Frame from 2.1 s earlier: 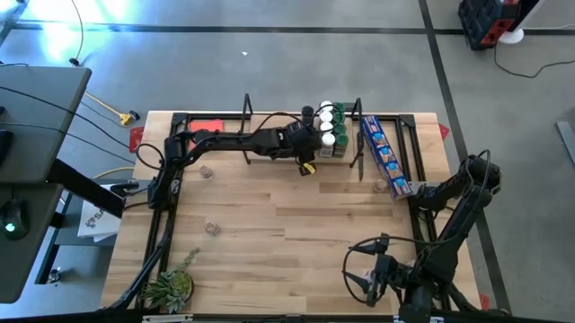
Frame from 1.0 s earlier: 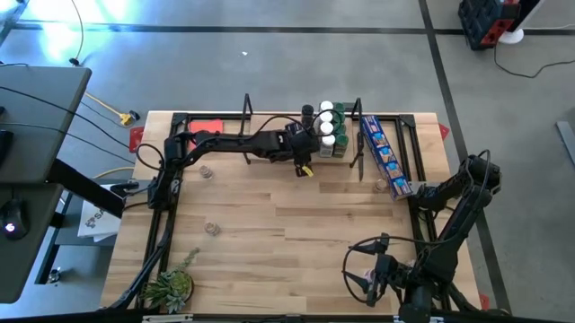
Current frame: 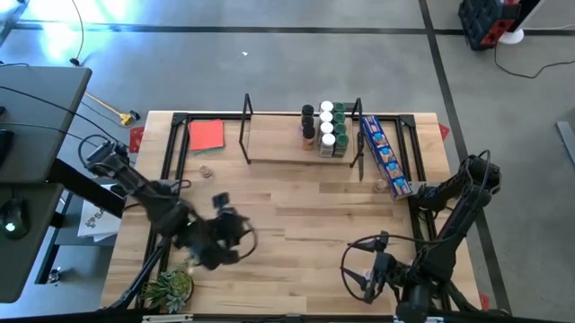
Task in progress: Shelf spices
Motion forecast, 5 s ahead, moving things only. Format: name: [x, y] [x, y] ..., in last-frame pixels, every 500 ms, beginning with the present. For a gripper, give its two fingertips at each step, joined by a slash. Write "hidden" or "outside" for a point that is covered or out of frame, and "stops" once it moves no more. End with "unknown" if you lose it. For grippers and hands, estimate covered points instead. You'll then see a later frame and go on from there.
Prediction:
black-capped purple spice jar: [370, 275] [370, 275] [370, 275] [370, 275] [352, 243] [321, 189] [308, 161] [304, 147] hidden hidden hidden
robot's left gripper: [251, 217]/[253, 227] [233, 212]/[237, 220] [244, 221]/[247, 228] [244, 220]/[247, 228] [245, 221]/[249, 228] [249, 217]/[254, 224] [254, 212]/[258, 219] [260, 209]/[265, 216] stops
robot's right gripper: [341, 267]/[347, 245] [339, 241]/[349, 222] [375, 279]/[373, 257] [377, 283]/[376, 262] [370, 275]/[370, 262] [324, 205]/[328, 194] [309, 158]/[315, 150] [305, 155]/[312, 147] [306, 152]/[315, 143] [305, 150]/[315, 140] [308, 152]/[316, 138]

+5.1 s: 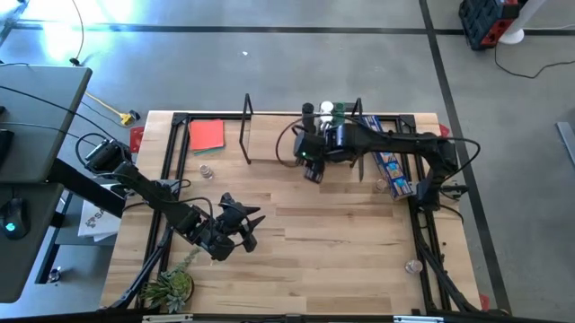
robot's left gripper: [261, 208]/[265, 216] [261, 208]/[265, 216] [261, 209]/[265, 216] [260, 213]/[264, 220] [256, 213]/[261, 220] [258, 210]/[263, 218] [260, 215]/[265, 223] [262, 218]/[267, 226] stops
robot's right gripper: [311, 159]/[318, 145] [313, 161]/[315, 156] [310, 157]/[312, 152] [310, 174]/[312, 169] [372, 280]/[372, 273] [405, 278]/[401, 261] [418, 273]/[410, 256] [423, 268]/[417, 253] [389, 261]/[387, 252] [311, 219]/[312, 209] [296, 213]/[297, 203]

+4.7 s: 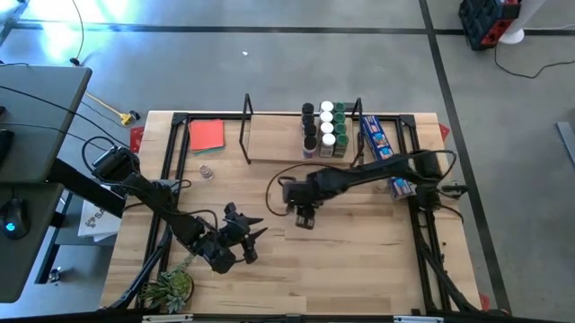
robot's left gripper: [264, 220]/[267, 227] [264, 224]/[267, 232] [264, 222]/[268, 229] [281, 210]/[286, 223] [284, 193]/[290, 208] [287, 197]/[292, 211] [288, 196]/[292, 209] [290, 185]/[293, 193] [281, 120]/[286, 125] [286, 118]/[291, 124] [286, 113]/[293, 122]
robot's right gripper: [303, 212]/[305, 203] [291, 214]/[292, 203] [300, 212]/[299, 198] [332, 246]/[337, 233] [333, 251]/[340, 239] [329, 247]/[336, 236] stops

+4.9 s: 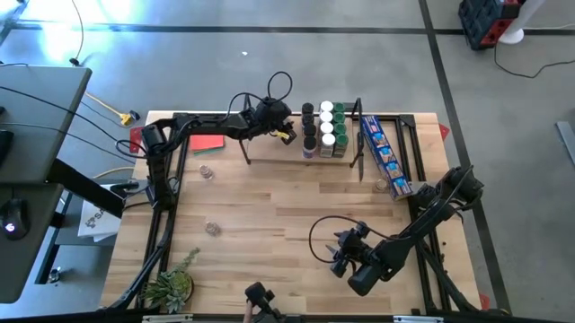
small glass shaker: [380, 187] [380, 187] [380, 187] [380, 187] hidden hidden hidden hidden hidden hidden [292, 209]
robot's left gripper: [286, 113]/[293, 122] [278, 116]/[285, 127] [270, 175]/[276, 189] [264, 189]/[270, 203] [264, 190]/[271, 204] [264, 191]/[271, 204] [265, 193]/[271, 207] [265, 193]/[271, 207] [277, 201]/[282, 215] [301, 201]/[305, 216] [297, 202]/[301, 217]
robot's right gripper: [326, 245]/[334, 234] [348, 227]/[358, 217] [379, 194]/[391, 188] [376, 183]/[387, 177] [373, 188]/[384, 182] [337, 203]/[344, 196] [368, 208]/[375, 197] [343, 217]/[349, 208] [331, 225]/[334, 213] [339, 242]/[342, 229] [339, 240]/[342, 228]

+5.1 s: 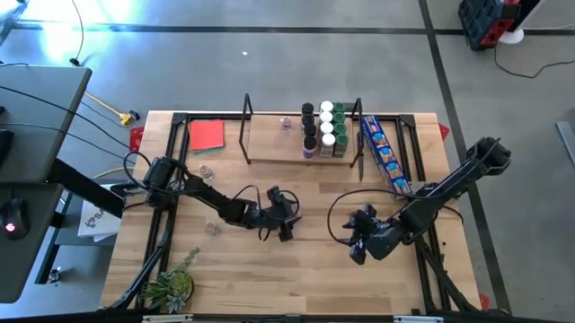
small glass shaker: [292, 209] hidden [284, 142] [285, 140] stops
robot's left gripper: [297, 203]/[301, 216] [294, 186]/[298, 195] [285, 138]/[291, 144] [285, 131]/[292, 139] [284, 145]/[287, 151] [286, 146]/[286, 146] [286, 141]/[286, 141] [277, 178]/[277, 178] [228, 251]/[228, 252] [197, 226]/[204, 238] [212, 217]/[218, 230]

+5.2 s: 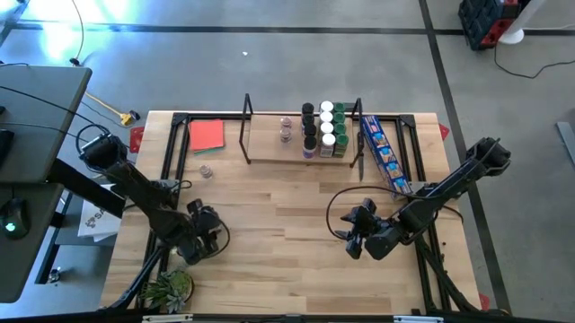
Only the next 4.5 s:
small glass shaker: [215, 229] hidden hidden hidden [285, 146] stops
robot's left gripper: [217, 219]/[221, 229] [267, 189]/[271, 199] [287, 148]/[292, 157] [285, 138]/[292, 147] [284, 138]/[291, 147] [243, 150]/[250, 161] [195, 167]/[207, 176] [199, 165]/[212, 174] [207, 175]/[215, 181] [234, 196]/[239, 202]

